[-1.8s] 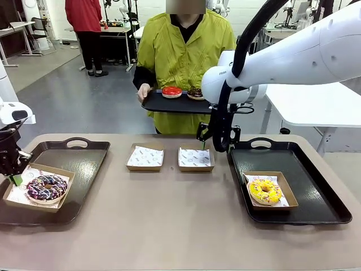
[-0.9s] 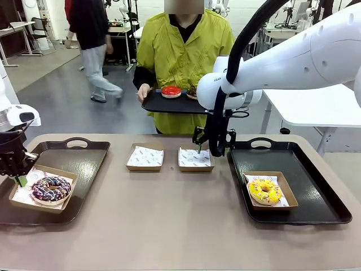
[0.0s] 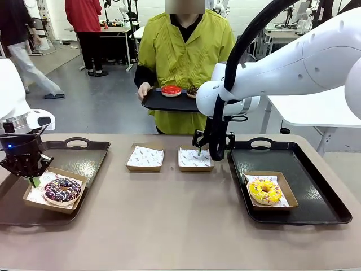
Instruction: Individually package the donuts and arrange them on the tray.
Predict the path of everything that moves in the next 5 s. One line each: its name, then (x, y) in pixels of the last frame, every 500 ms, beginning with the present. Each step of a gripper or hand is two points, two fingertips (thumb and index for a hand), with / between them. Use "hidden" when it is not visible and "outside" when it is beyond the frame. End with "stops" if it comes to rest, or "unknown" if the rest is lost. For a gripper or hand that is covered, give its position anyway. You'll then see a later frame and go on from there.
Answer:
paper-lined cardboard box: (196, 158) (196, 158) (195, 158) (195, 149) (197, 137) (200, 126) (202, 116) stops
chocolate donut: (196, 93) (196, 93) (195, 93) (195, 94) (195, 93) (194, 92) (193, 91) (193, 93) (191, 94) (189, 97) (200, 115)
hand on the left: (145, 94)/(143, 101) (145, 94)/(143, 101) (144, 95)/(142, 102) (143, 95)/(142, 102) (149, 93)/(150, 97) (159, 88)/(164, 89) (168, 83)/(179, 80) (182, 91)/(195, 91) (185, 95)/(201, 94) (182, 98)/(199, 94) (191, 116)/(209, 115)
robot's left gripper: (42, 185)/(31, 185) (45, 186)/(30, 186) (51, 183)/(22, 183) (54, 176)/(25, 179) (18, 136)/(5, 158) outside outside stops
robot's right gripper: (218, 158)/(203, 157) (216, 159)/(205, 158) (211, 159)/(211, 159) (211, 153)/(211, 153) (221, 121)/(220, 121) (223, 114)/(222, 114) stops

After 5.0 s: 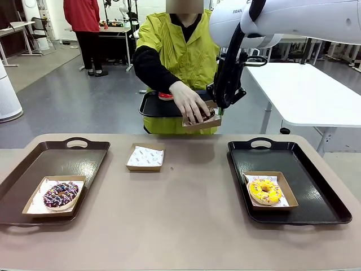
paper-lined cardboard box: (202, 115) (202, 116) (231, 114) (261, 112) (279, 122) (282, 126) (282, 125) (282, 126) (282, 126) (273, 133) (267, 143)
chocolate donut: (200, 115) (199, 117) (228, 115) (256, 113) (273, 123) (277, 127) (277, 127) (277, 127) (276, 127) (267, 134) (262, 145)
red glazed donut: (168, 95) (166, 95) (162, 96) (158, 97) (160, 96) (166, 94) (169, 93) stops
flat black tray without handles: (180, 104) (178, 105) (174, 106) (170, 107) (172, 105) (178, 103) (181, 103) stops
hand on the left: (191, 116)/(209, 115) (146, 95)/(152, 90) (139, 99)/(142, 98) (132, 102)/(131, 107) (134, 101)/(132, 106) (139, 98)/(138, 105) (143, 97)/(141, 104) (143, 97)/(142, 104) stops
hand on the right: outside outside outside (208, 104)/(210, 110) (212, 102)/(214, 108) (218, 101)/(219, 107) (220, 100)/(222, 106) stops
robot's left gripper: outside outside outside (12, 120)/(2, 146) (64, 119)/(48, 137) (97, 128)/(76, 139) (123, 139)/(101, 143) (130, 142)/(108, 142) (130, 142)/(108, 143) (131, 144)/(109, 144) (139, 146)/(117, 147)
robot's right gripper: (221, 114)/(221, 114) (221, 114)/(221, 114) (225, 113)/(224, 113) (276, 108)/(276, 108) (301, 118)/(301, 118) (300, 125)/(300, 125) (301, 123)/(300, 123) (301, 123)/(300, 123) (301, 123)/(300, 123) (289, 130)/(289, 130) (282, 140)/(282, 140)

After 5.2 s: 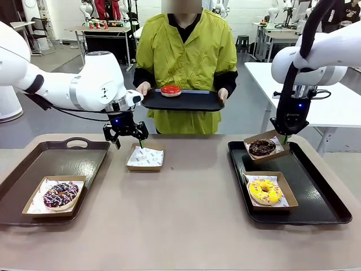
paper-lined cardboard box: (267, 147) (271, 153) (272, 155) (272, 158) stops
paper-lined cardboard box: (146, 158) (146, 158) (146, 158) (146, 158) (146, 158) (146, 157) (144, 143) (146, 123) (147, 117) stops
chocolate donut: (262, 148) (267, 155) (268, 157) (268, 159) stops
hand on the left: (144, 94)/(143, 101) (144, 94)/(143, 101) (145, 94)/(143, 101) (145, 94)/(143, 101) (145, 94)/(144, 101) (145, 94)/(144, 101) (145, 94)/(143, 101) (145, 93)/(143, 100) (159, 89)/(167, 88) (164, 92)/(179, 90) (159, 91)/(178, 90)
robot's left gripper: (142, 147)/(120, 148) (143, 150)/(121, 151) (142, 152)/(120, 153) (135, 155)/(127, 156) (133, 155)/(130, 155) (131, 154)/(131, 154) (129, 141)/(129, 141) (129, 113)/(128, 113) stops
robot's right gripper: (283, 144)/(283, 144) (288, 151)/(288, 151) (289, 153)/(289, 153) (297, 152)/(281, 150) (299, 151)/(278, 149) (301, 150)/(278, 147) (305, 142)/(283, 133) (347, 140)/(334, 119) (348, 150)/(344, 127) (341, 152)/(339, 129) (342, 151)/(339, 128)

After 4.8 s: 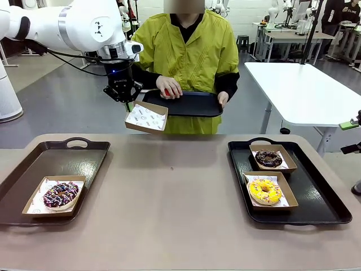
paper-lined cardboard box: (147, 117) (147, 118) (147, 118) (146, 120) (141, 120) (102, 117) (62, 128) (52, 140) (52, 142) (55, 147) (57, 151)
red glazed donut: (170, 93) (160, 89) (150, 116) (149, 121) (145, 121) (108, 118) (68, 130) (58, 143) (58, 144) (60, 149) (62, 152)
flat black tray without handles: (182, 103) (182, 104) (182, 104) (181, 105) (176, 105) (172, 106) (173, 105) (187, 103) (212, 95) (233, 86) (256, 83)
hand on the left: (164, 95)/(181, 94) (151, 93)/(171, 93) (138, 115)/(159, 120) (140, 104)/(157, 108) (138, 101)/(142, 106) (135, 101)/(133, 107) (134, 102)/(132, 107) (149, 101)/(147, 108) (182, 96)/(183, 103) (216, 91)/(218, 97) (257, 91)/(253, 96)
hand on the right: (220, 103)/(222, 108) (220, 103)/(222, 108) (220, 103)/(222, 108) (219, 103)/(221, 108) (215, 104)/(217, 109) (211, 105)/(213, 109) (212, 104)/(214, 109) (221, 98)/(225, 102) (232, 85)/(241, 89) (238, 74)/(250, 76) (248, 72)/(259, 71)
robot's left gripper: (130, 111)/(130, 111) (130, 111)/(130, 111) (130, 111)/(130, 111) (130, 111)/(130, 111) (130, 111)/(129, 111) (89, 104)/(89, 105) (40, 119)/(40, 119) (35, 137)/(35, 137) (35, 135)/(35, 135) (37, 140)/(37, 140) (42, 145)/(41, 145)

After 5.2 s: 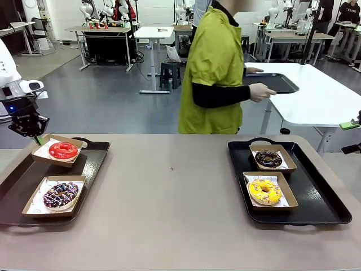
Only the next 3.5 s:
flat black tray without handles: (267, 83) (287, 88) (301, 96) (305, 101) stops
hand on the left: (276, 93)/(269, 97) (298, 99)/(292, 103) (311, 106)/(311, 111) (313, 111)/(318, 116) stops
hand on the right: (254, 72)/(263, 71) (267, 77)/(274, 77) (280, 83)/(286, 82) (286, 88)/(293, 84) stops
robot's left gripper: (42, 145)/(42, 145) (52, 147)/(40, 149) (55, 145)/(35, 148) (54, 144)/(33, 147) (37, 124)/(22, 136) outside outside outside

